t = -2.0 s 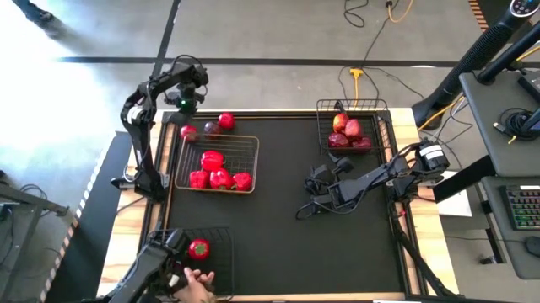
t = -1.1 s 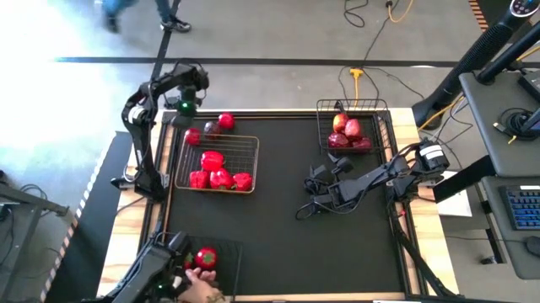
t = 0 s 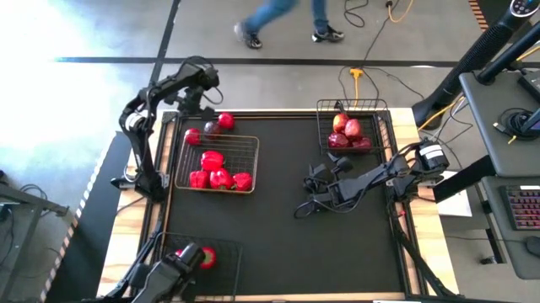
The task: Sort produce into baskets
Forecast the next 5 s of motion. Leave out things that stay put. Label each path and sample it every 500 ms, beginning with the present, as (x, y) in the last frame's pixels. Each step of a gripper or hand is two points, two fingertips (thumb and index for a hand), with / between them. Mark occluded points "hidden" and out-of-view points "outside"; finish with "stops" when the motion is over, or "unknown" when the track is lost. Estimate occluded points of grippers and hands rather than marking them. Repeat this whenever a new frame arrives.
red tomato: (205, 258) (206, 258) (209, 258) (209, 259) (209, 259) (209, 259) (215, 258) (218, 259) (217, 260) stops
red tomato: (181, 258) (181, 258) (186, 258) hidden hidden (187, 262) (192, 262) (195, 262) hidden hidden hidden
black wire basket: (197, 268) (197, 268) (200, 268) (201, 268) (201, 268) (201, 268) (207, 267) (209, 267) (208, 268) stops
left gripper: (181, 128)/(204, 130) (181, 131)/(205, 134) (185, 133)/(208, 135) (185, 130)/(208, 132) (185, 129)/(207, 130) (184, 129)/(205, 132) (185, 130)/(207, 132) (186, 130)/(208, 132) (189, 130)/(210, 133) (194, 129)/(214, 132) (194, 129)/(214, 132)
human hand: outside outside outside outside outside outside (162, 298)/(172, 300) (165, 295)/(176, 298) (169, 295)/(180, 298) (173, 297)/(183, 300) (172, 300)/(181, 301)

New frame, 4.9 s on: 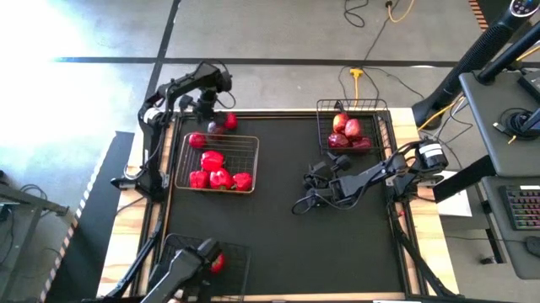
red tomato: (214, 262) (213, 262) (215, 262) (220, 262) (227, 263) stops
red tomato: hidden hidden (190, 264) (196, 264) (204, 265) stops
black wire basket: (204, 268) (204, 269) (205, 269) (211, 269) (219, 270) stops
gold wire basket: (217, 163) (217, 163) (217, 164) (218, 165) (218, 165) (218, 165) (218, 165) (218, 165) (222, 170) (228, 180) (229, 183)
red bell pepper: (212, 161) (212, 161) (212, 161) (211, 163) (211, 163) (211, 163) (211, 163) (211, 163) (213, 168) (217, 179) (218, 184)
red bell pepper: (199, 179) (199, 179) (199, 180) (199, 183) (199, 183) (199, 183) (199, 183) (199, 183) (203, 189) (211, 202) (214, 208)
red bell pepper: (221, 179) (221, 179) (221, 180) (222, 181) (222, 181) (222, 181) (222, 181) (222, 181) (226, 186) (234, 194) (236, 197)
red bell pepper: (242, 181) (242, 181) (242, 181) (243, 181) (243, 181) (243, 181) (243, 181) (243, 181) (247, 184) (254, 189) (256, 189)
left gripper: (196, 128)/(215, 131) (188, 132)/(209, 135) (183, 129)/(203, 132) (183, 133)/(202, 136) (189, 133)/(206, 134) (191, 128)/(208, 130) (199, 115)/(213, 118) (187, 124)/(204, 126) (184, 138)/(202, 139) (187, 146)/(207, 147) (184, 138)/(205, 139)
human hand: (172, 300)/(181, 301) outside (161, 295)/(173, 298) outside outside outside outside outside outside outside outside

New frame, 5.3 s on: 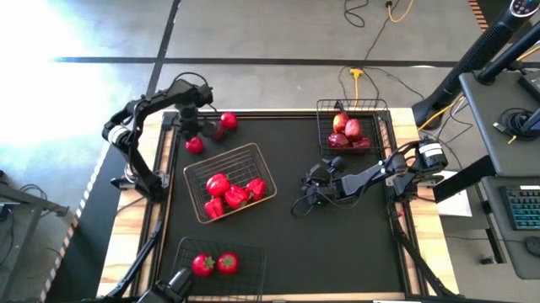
red tomato: (194, 145) (194, 145) (197, 145) (213, 148) (227, 156) (219, 161) (210, 164) (211, 163) (215, 162) (223, 160) (244, 153)
left gripper: (183, 139)/(204, 140) (186, 142)/(207, 138) (197, 147)/(215, 136) (212, 150)/(228, 137) (217, 161)/(231, 148) (221, 173)/(234, 163) (213, 170)/(226, 162) (198, 158)/(216, 154) (194, 157)/(213, 156) (205, 159)/(222, 158) (225, 155)/(241, 151)

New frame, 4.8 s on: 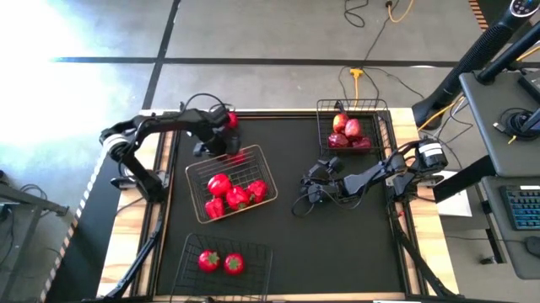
red tomato: (235, 156) (256, 150) (271, 153) (276, 156) (278, 157) stops
red tomato: (208, 261) (209, 260) (212, 247) stops
gold wire basket: (231, 183) (232, 178) (232, 178) (232, 178) (225, 178) (214, 178) stops
red bell pepper: (219, 184) (221, 178) (221, 178) (221, 178) (214, 178) (204, 177) stops
red bell pepper: (215, 208) (214, 201) (214, 201) (214, 201) (207, 200) (197, 199) stops
red bell pepper: (237, 198) (237, 194) (237, 194) (237, 194) (230, 194) (219, 194) stops
red bell pepper: (256, 190) (257, 189) (257, 189) (257, 189) (251, 189) (240, 189) stops
left gripper: (219, 157)/(236, 154) (234, 152)/(249, 147) (220, 141)/(236, 133) (211, 165)/(226, 161) (200, 178)/(214, 176) (209, 173)/(221, 168) (245, 170)/(253, 158) (274, 168)/(279, 150) stops
right gripper: (301, 175)/(318, 161) (301, 175)/(318, 161) (301, 175)/(318, 161) (300, 178)/(317, 161) (300, 179)/(316, 162) (301, 180)/(317, 163) (304, 180)/(319, 163) (308, 181)/(322, 163) stops

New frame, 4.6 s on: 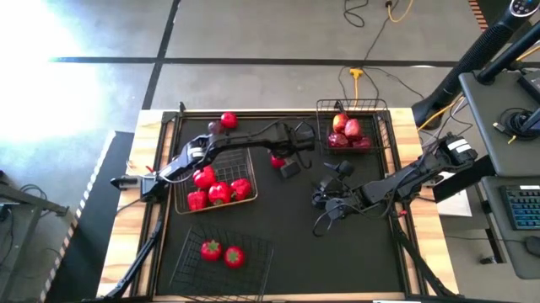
red tomato: (278, 159) (277, 162) (277, 165) (279, 167) hidden hidden hidden (223, 242) (222, 242) (222, 242) hidden
left gripper: (275, 169)/(280, 151) (274, 171)/(280, 153) (274, 172)/(280, 156) (274, 182)/(281, 167) (253, 219)/(265, 208) (208, 251)/(224, 245) (213, 250)/(229, 243) (214, 246)/(231, 237) (213, 247)/(232, 237) (212, 247)/(233, 237) (220, 247)/(241, 234)

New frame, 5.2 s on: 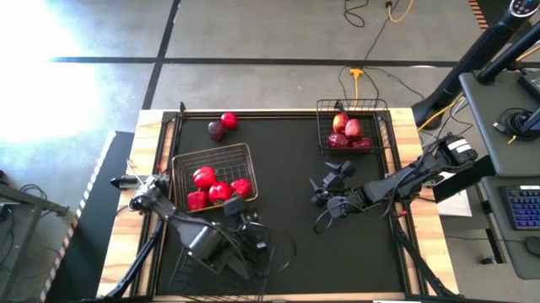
red tomato: hidden hidden (221, 245) (221, 245) (221, 246) (221, 246) (221, 246) (227, 243) (234, 239) (232, 238) (229, 236)
red tomato: hidden hidden (235, 258) (235, 258) (235, 258) (235, 258) (235, 258) (239, 256) (244, 255) stops
red tomato: hidden hidden (209, 252) (209, 252) (209, 252) (209, 252) (209, 252) (214, 249) (220, 245) (215, 253) (214, 254)
left gripper: (224, 247)/(245, 233) (223, 186)/(244, 180) (221, 128)/(243, 130) (218, 122)/(239, 126) (218, 126)/(238, 130) (219, 131)/(238, 135) (210, 129)/(227, 135) (209, 123)/(223, 131) stops

